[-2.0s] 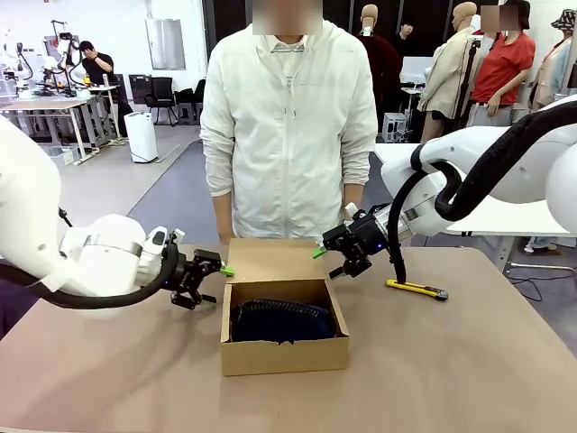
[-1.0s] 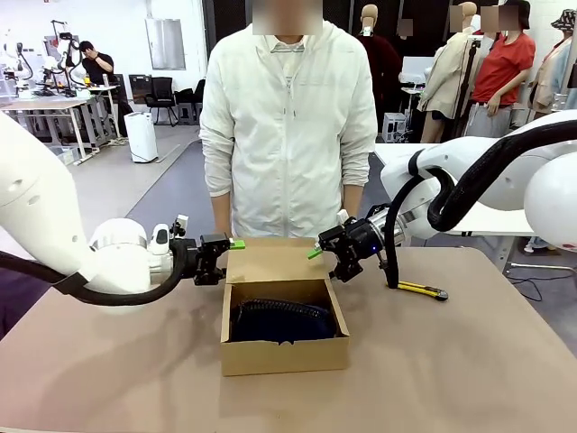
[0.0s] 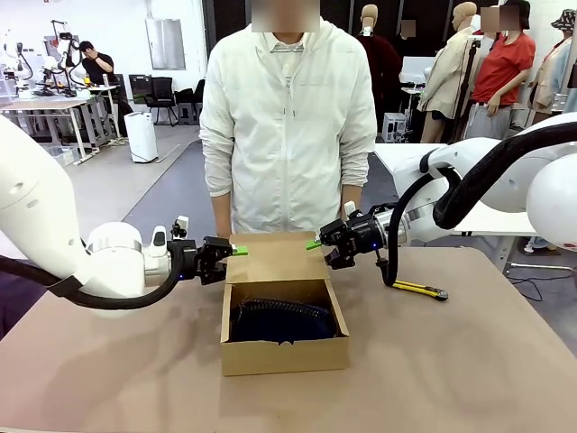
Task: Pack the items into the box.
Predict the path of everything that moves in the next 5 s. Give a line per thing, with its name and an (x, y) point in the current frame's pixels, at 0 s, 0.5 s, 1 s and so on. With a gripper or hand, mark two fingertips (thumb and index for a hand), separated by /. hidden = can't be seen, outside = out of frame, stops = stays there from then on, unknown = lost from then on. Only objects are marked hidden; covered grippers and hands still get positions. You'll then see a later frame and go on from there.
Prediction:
brown cardboard box with hinged lid: (282, 309) (281, 300) (281, 298) (282, 300) (282, 302) (283, 305) (283, 310) (284, 318) (284, 325) stops
hand on the left: (235, 256)/(230, 268) (235, 256)/(230, 268) (235, 256)/(230, 268) (236, 256)/(230, 268) (236, 256)/(231, 268) (237, 256)/(231, 268) (238, 256)/(233, 268) (240, 256)/(235, 267) (241, 255)/(237, 267) (245, 250)/(241, 261) (249, 243)/(245, 255)
hand on the right: (338, 253)/(342, 265) (338, 253)/(342, 265) (338, 253)/(342, 265) (338, 253)/(342, 265) (338, 254)/(341, 266) (337, 254)/(341, 266) (337, 255)/(340, 266) (336, 255)/(340, 267) (336, 255)/(339, 267) (331, 250)/(334, 261) (326, 243)/(329, 253)
robot's left gripper: (246, 252)/(243, 266) (244, 243)/(241, 256) (242, 233)/(239, 246) (243, 240)/(240, 253) (248, 234)/(245, 243) (241, 243)/(239, 245) (237, 261)/(236, 256) (232, 283)/(231, 274) (191, 294)/(190, 283) (196, 281)/(195, 264) (259, 318)/(254, 298)
robot's right gripper: (313, 263)/(308, 246) (316, 260)/(311, 243) (321, 252)/(316, 236) (321, 257)/(316, 241) (322, 251)/(318, 238) (322, 242)/(322, 237) (326, 259)/(329, 261) (327, 265)/(332, 269) (366, 270)/(369, 272) (347, 258)/(350, 262) (307, 296)/(309, 316)

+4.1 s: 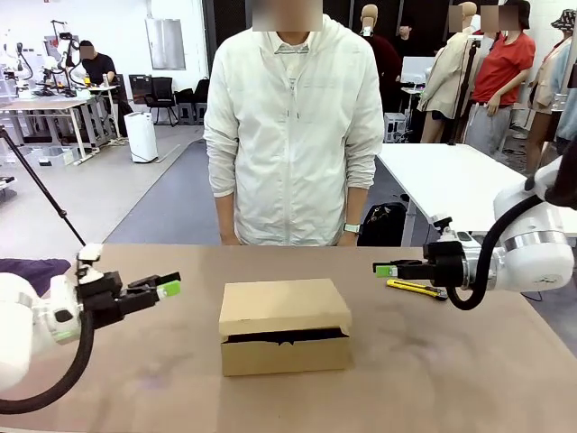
hand on the left: (242, 255)/(237, 267) (246, 249)/(242, 260) (250, 242)/(246, 253) (255, 235)/(251, 246) (259, 228)/(255, 239) (264, 223)/(261, 234) (269, 226)/(268, 237) (268, 232)/(268, 245) (267, 266)/(261, 282) (268, 308)/(254, 329) (260, 314)/(249, 328)
hand on the right: (335, 255)/(339, 267) (330, 249)/(333, 260) (325, 242)/(328, 252) (320, 236)/(322, 244) (314, 229)/(316, 237) (307, 225)/(309, 232) (294, 227)/(297, 236) (294, 231)/(295, 241) (299, 262)/(304, 279) (300, 306)/(314, 329) (297, 314)/(308, 334)
robot's left gripper: (182, 289)/(181, 277) (214, 289)/(213, 271) (260, 321)/(256, 301) (256, 329)/(255, 305) (226, 299)/(225, 286) (218, 293)/(217, 286) (218, 293)/(217, 286) (192, 277)/(190, 281) (80, 229)/(93, 259) (85, 229)/(97, 259) (85, 229)/(97, 259)
robot's right gripper: (373, 268)/(376, 270) (333, 261)/(336, 269) (307, 301)/(310, 323) (310, 302)/(315, 324) (352, 280)/(354, 280) (443, 280)/(447, 247) (466, 270)/(471, 235) stops

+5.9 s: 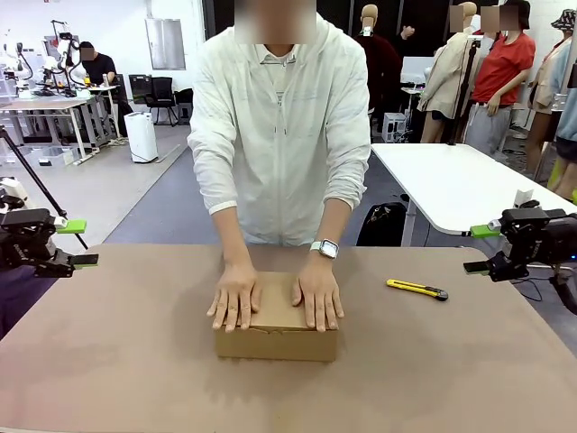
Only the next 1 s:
hand on the left: (256, 310)/(245, 328) (257, 279)/(245, 299) (249, 247)/(242, 254)
hand on the right: (295, 304)/(311, 327) (302, 286)/(313, 309) (309, 248)/(314, 256)

